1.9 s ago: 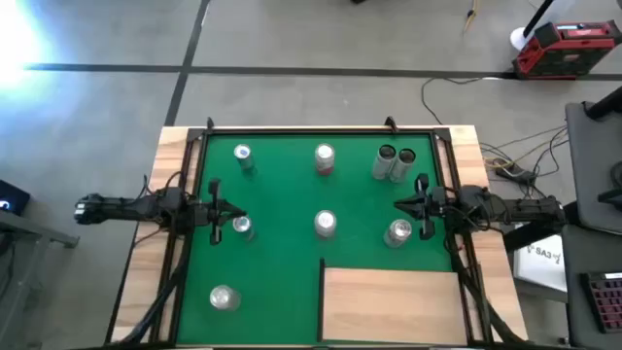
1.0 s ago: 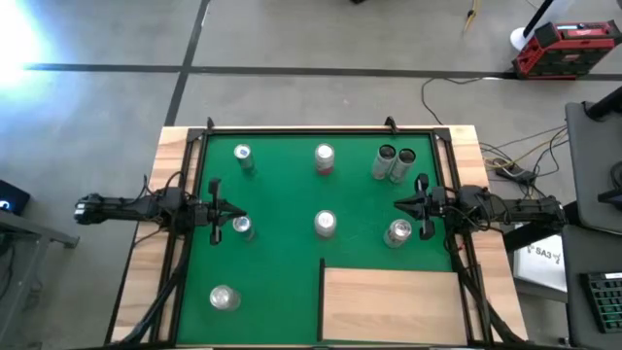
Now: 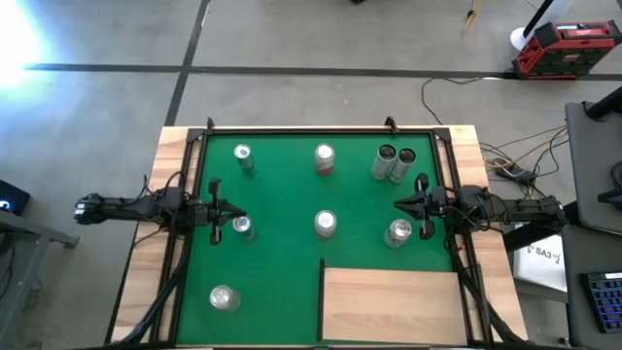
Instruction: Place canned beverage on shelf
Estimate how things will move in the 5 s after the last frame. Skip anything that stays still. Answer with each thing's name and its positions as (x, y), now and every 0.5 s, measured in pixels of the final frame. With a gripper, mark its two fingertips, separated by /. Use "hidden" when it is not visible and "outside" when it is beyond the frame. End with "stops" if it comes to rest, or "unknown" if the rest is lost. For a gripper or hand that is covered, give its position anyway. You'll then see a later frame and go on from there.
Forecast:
robot's left gripper: (246, 214)/(246, 214) (246, 214)/(246, 214) (246, 214)/(246, 214) (246, 214)/(246, 214) (245, 213)/(245, 213) (199, 198)/(199, 198) (210, 150)/(210, 150) (243, 146)/(243, 146) (267, 151)/(267, 151) (254, 159)/(254, 159) (250, 165)/(250, 165)

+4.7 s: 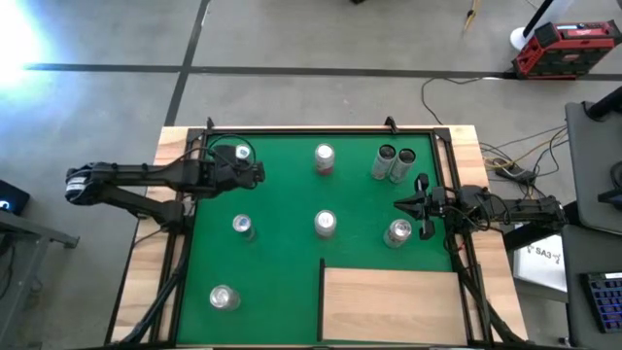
slim green can: (245, 159) hidden hidden hidden hidden hidden hidden (246, 160) (251, 163) (256, 167) (274, 175)
robot's left gripper: (250, 163)/(250, 163) (254, 165)/(254, 165) (266, 168)/(267, 169) (261, 177)/(262, 177) (251, 174)/(260, 175) (236, 166)/(257, 165) (232, 162)/(253, 160) (236, 159)/(254, 157) (238, 157)/(251, 157) (247, 162)/(260, 161) (264, 175)/(278, 176)

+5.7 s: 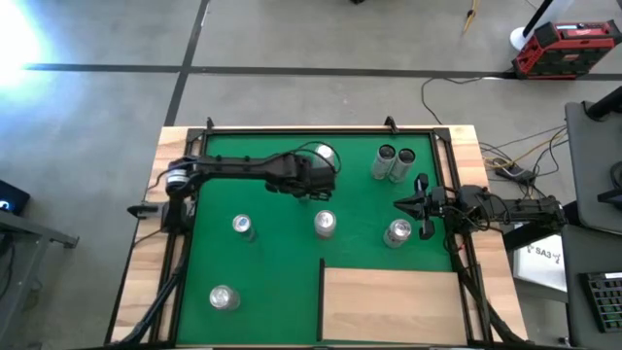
slim green can: (303, 190) (313, 193) (324, 196) hidden hidden hidden hidden (326, 196) stops
robot's left gripper: (298, 187)/(311, 190) (314, 188)/(327, 193) (321, 192)/(334, 197) (317, 192)/(335, 199) (310, 202)/(334, 210) (311, 212)/(335, 221) (310, 217)/(335, 225) (313, 220)/(337, 228) (316, 223)/(333, 228) (319, 224)/(336, 229) (325, 225)/(343, 233)

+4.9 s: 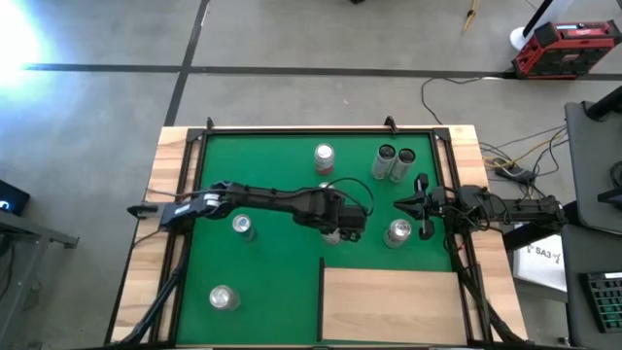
silver can: (331, 230) (338, 242) (336, 236) (333, 229) (333, 226) (333, 224) (334, 224) (335, 224) hidden (335, 224) (335, 224)
robot's left gripper: (324, 223)/(342, 230) (329, 234)/(346, 242) (325, 229)/(342, 238) (325, 224)/(342, 232) (327, 219)/(343, 227) (326, 216)/(343, 224) (325, 216)/(346, 224) (325, 217)/(347, 227) (298, 225)/(321, 234) (253, 224)/(276, 226) (229, 228)/(251, 221)

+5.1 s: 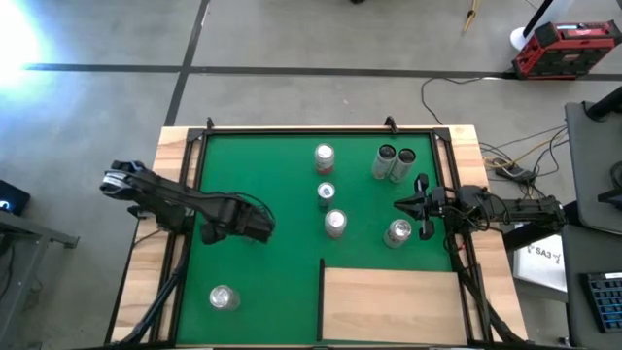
slim can with blue tab: (244, 227) hidden hidden hidden hidden (303, 200) stops
robot's left gripper: (230, 230)/(252, 223) (234, 229)/(254, 223) (249, 228)/(262, 226) (271, 214)/(285, 216) (290, 205)/(304, 209) (298, 200)/(311, 205) (297, 195)/(311, 200) (296, 193)/(312, 199) (298, 196)/(314, 202) (292, 208)/(315, 216) (257, 235)/(284, 237)

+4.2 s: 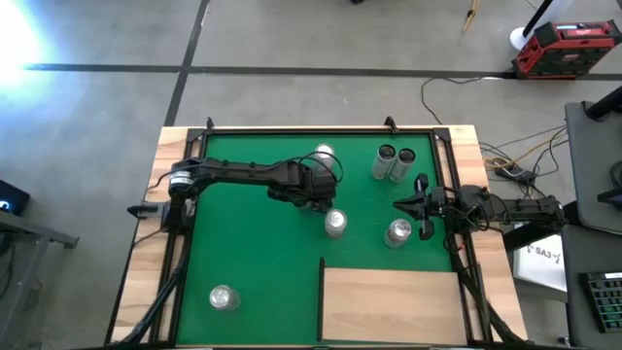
silver can: (224, 297) (224, 297) (224, 297) (224, 297) hidden hidden hidden hidden hidden hidden (276, 246)
robot's left gripper: (296, 198)/(314, 204) (283, 221)/(308, 228) (244, 249)/(272, 246) (212, 267)/(240, 258) (206, 284)/(234, 279) (207, 289)/(234, 292) (212, 302)/(237, 306) (212, 304)/(238, 309) (216, 305)/(237, 306) (236, 278)/(256, 282) (264, 250)/(282, 256)

